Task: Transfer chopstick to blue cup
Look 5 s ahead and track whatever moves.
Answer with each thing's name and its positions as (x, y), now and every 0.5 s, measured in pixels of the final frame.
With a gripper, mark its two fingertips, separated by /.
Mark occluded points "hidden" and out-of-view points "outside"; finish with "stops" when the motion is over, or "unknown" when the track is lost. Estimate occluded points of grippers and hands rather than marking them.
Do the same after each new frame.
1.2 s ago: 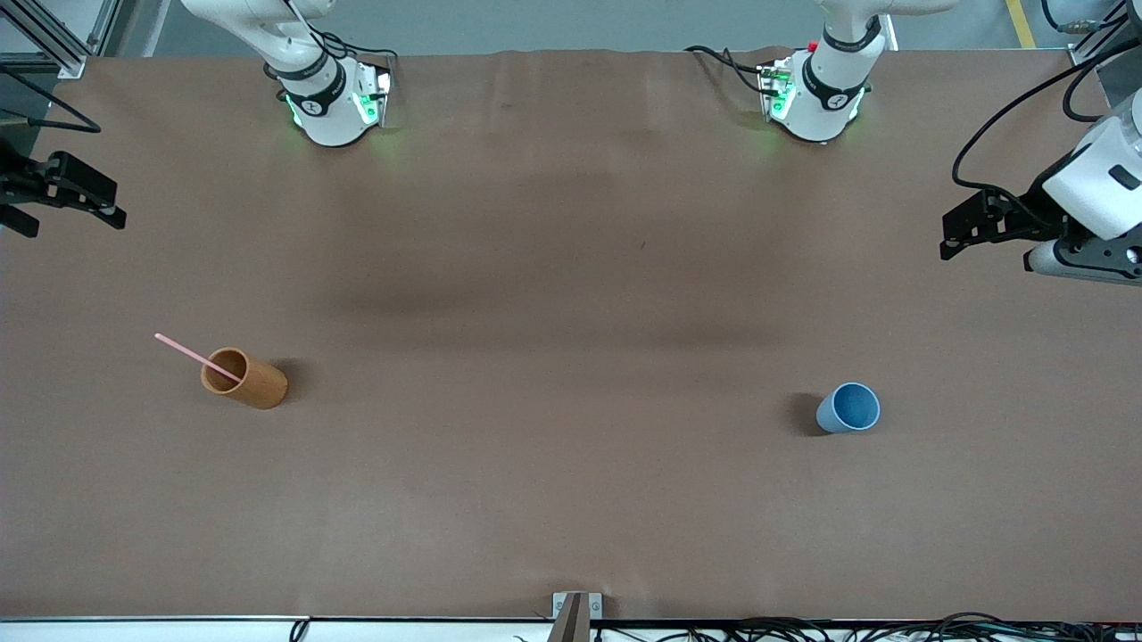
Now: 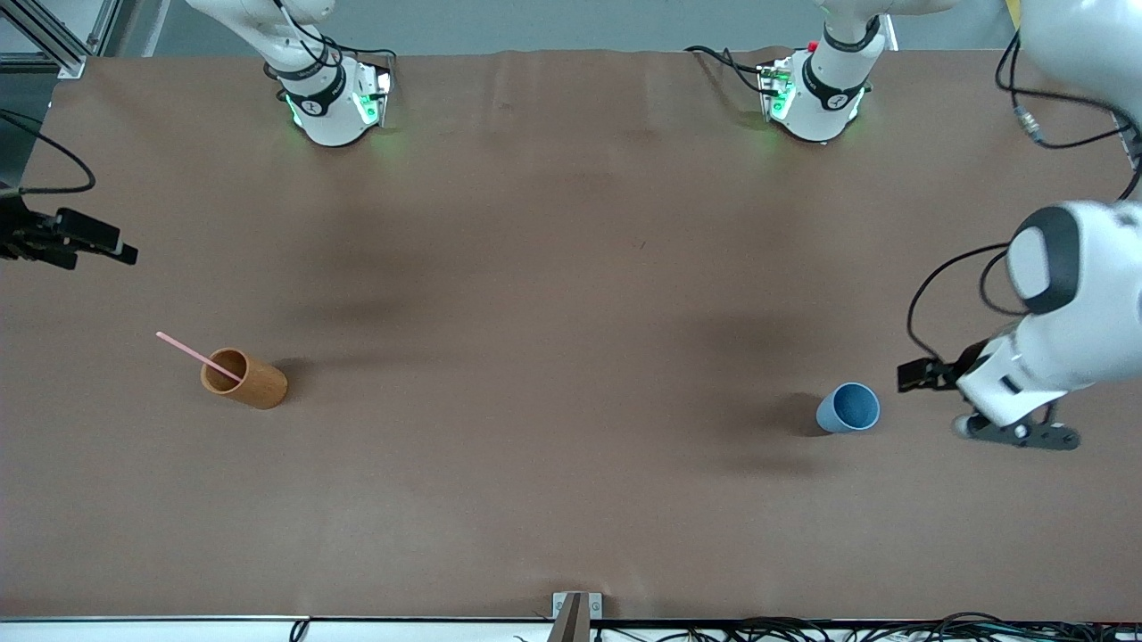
pink chopstick: (212, 364) (212, 364) (212, 364) (212, 364) (215, 365) (218, 366) (191, 360) (232, 349) (346, 316) (490, 298) (572, 305)
blue cup: (849, 408) (849, 408) (849, 408) (852, 414) (745, 378) (626, 339) (600, 342) stops
robot's left gripper: (905, 386)/(965, 394) (852, 412)/(904, 418) (854, 416)/(880, 417) (870, 421)/(873, 421) (769, 374)/(772, 374) (644, 338)/(647, 337) (610, 337)/(612, 336) (603, 345)/(613, 342) (619, 358)/(664, 346) (756, 322)/(821, 316) (923, 271)/(1001, 278)
robot's right gripper: (76, 262)/(133, 257) (140, 299)/(169, 294) (160, 325)/(177, 322) (169, 334)/(180, 332) (169, 338)/(176, 336) (171, 338)/(173, 337) (137, 339)/(139, 338) (147, 319)/(151, 320) (315, 277)/(322, 278) (496, 249)/(502, 251) (582, 266)/(588, 267)

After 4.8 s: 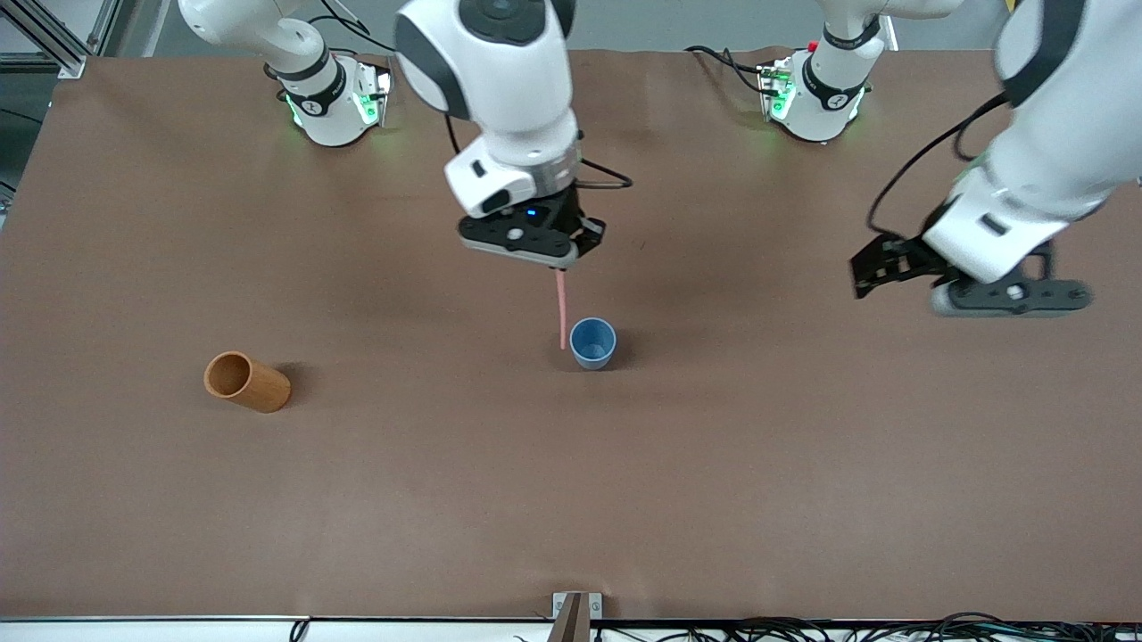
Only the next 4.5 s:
pink chopstick: (562, 307) (585, 303) (597, 311) (608, 320) stops
robot's left gripper: (859, 293)/(932, 294) (954, 228)/(1035, 238) (941, 223)/(1021, 234) (944, 225)/(1024, 235) stops
robot's right gripper: (557, 265)/(563, 266) (589, 265)/(595, 266) (600, 275)/(606, 275) (598, 290)/(623, 294) (504, 294)/(568, 309) (296, 298)/(367, 315) (136, 287)/(206, 302) (44, 253)/(122, 261) outside/(71, 242) (18, 241)/(99, 241)

